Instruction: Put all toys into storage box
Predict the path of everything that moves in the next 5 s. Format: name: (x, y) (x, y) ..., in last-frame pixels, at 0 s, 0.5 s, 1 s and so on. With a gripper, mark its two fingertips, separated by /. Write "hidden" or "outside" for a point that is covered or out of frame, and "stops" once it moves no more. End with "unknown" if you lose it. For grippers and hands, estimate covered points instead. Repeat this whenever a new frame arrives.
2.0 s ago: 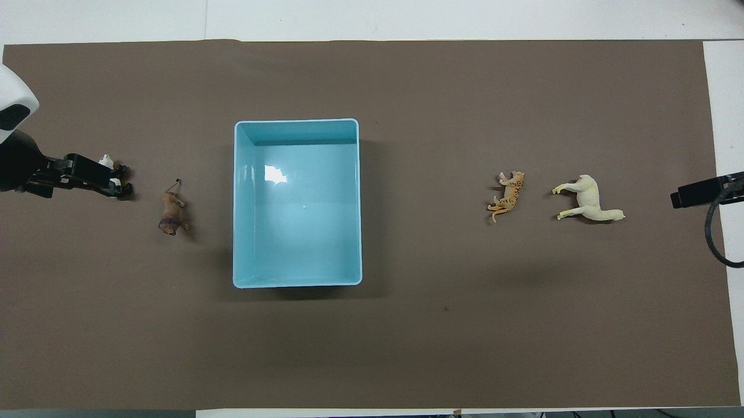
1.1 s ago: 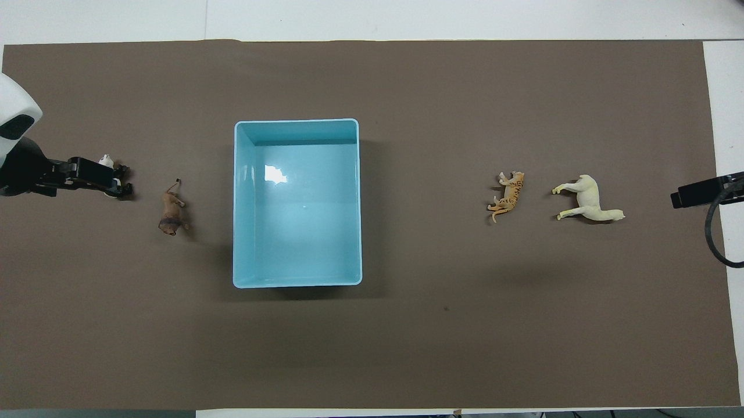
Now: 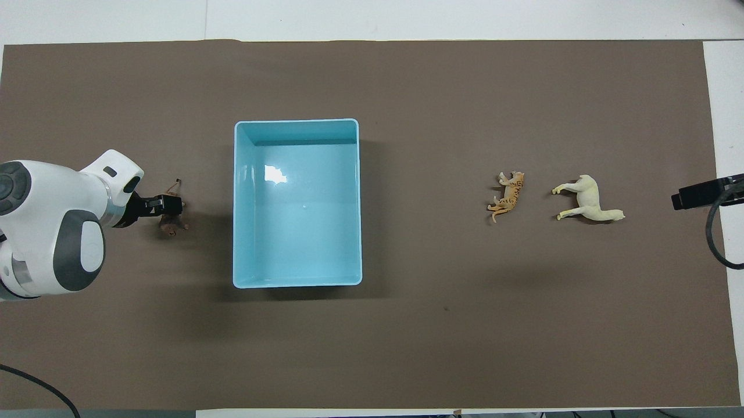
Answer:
brown toy lion: (172, 211) (171, 211) (162, 202) (257, 199) (301, 221) (309, 232) stops
cream toy horse: (587, 200) (587, 200) (587, 200) (587, 200) (587, 200) (587, 200) (588, 199) (603, 183) (536, 159) (390, 188) (325, 202)
robot's left gripper: (176, 207)/(135, 214) (177, 211)/(157, 214) (167, 183)/(150, 189) (276, 183)/(261, 192) (243, 168)/(203, 194) (107, 146)/(61, 163) (120, 156)/(78, 166) (134, 177)/(94, 186) (136, 189)/(102, 196) (127, 188)/(106, 193) (124, 168)/(100, 175)
robot's right gripper: (738, 194)/(678, 202) (699, 165)/(645, 174) (630, 164)/(588, 176) (624, 174)/(584, 185) (620, 190)/(580, 199) (616, 193)/(577, 202) (605, 199)/(576, 204) (612, 186)/(593, 188) (543, 164)/(523, 158) (390, 208)/(369, 197) (374, 209)/(344, 195)

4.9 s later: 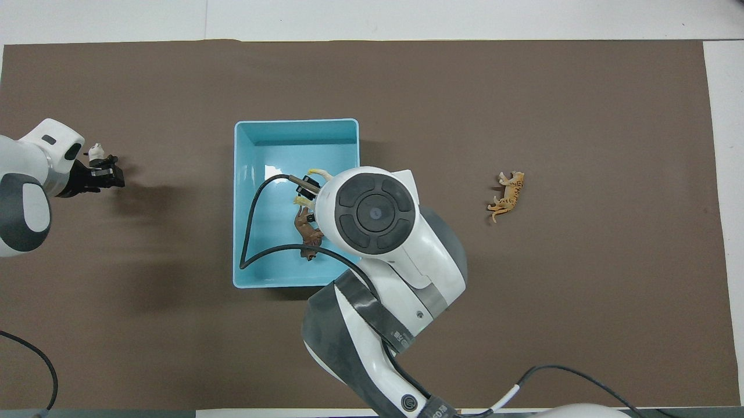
black and white toy panda: (102, 166) (171, 158) (306, 192) (337, 172) (342, 168) stops
cream toy horse: (325, 200) (323, 215) (323, 217) (323, 217) (323, 217) (323, 217) (323, 217) (323, 217) hidden (324, 218) (324, 218)
orange toy tiger: (507, 196) hidden (507, 196) (507, 196) (507, 196) (511, 197) (485, 191) (394, 177) (301, 218) (276, 239) (274, 240)
robot's left gripper: (118, 169)/(95, 176) (235, 176)/(213, 189) (309, 199)/(276, 222) (212, 169)/(164, 196) (109, 195)/(50, 205) (114, 193)/(54, 201) (123, 197)/(63, 202) (120, 191)/(60, 194) stops
robot's right gripper: (361, 210)/(335, 196) (516, 158)/(463, 153) (542, 178)/(499, 167) (549, 195)/(509, 184) (539, 196)/(500, 187) (532, 199)/(500, 194) (524, 191)/(510, 189) (424, 172)/(408, 166) (332, 217)/(306, 208) (466, 177)/(410, 170) (685, 141)/(619, 137)

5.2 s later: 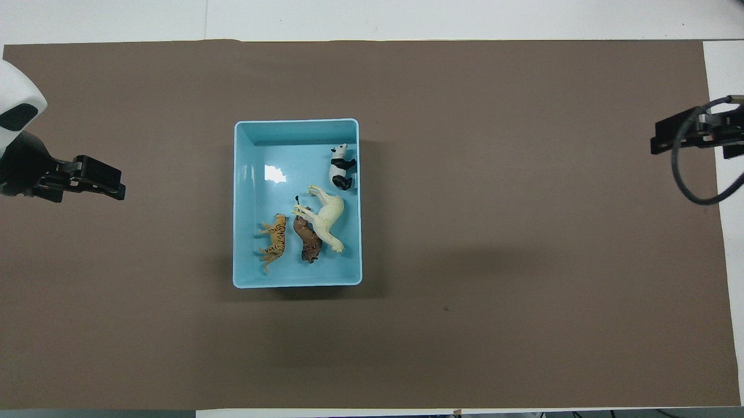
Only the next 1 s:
robot's right gripper: (741, 163)/(672, 160) (715, 172)/(653, 173) (717, 171)/(655, 172)

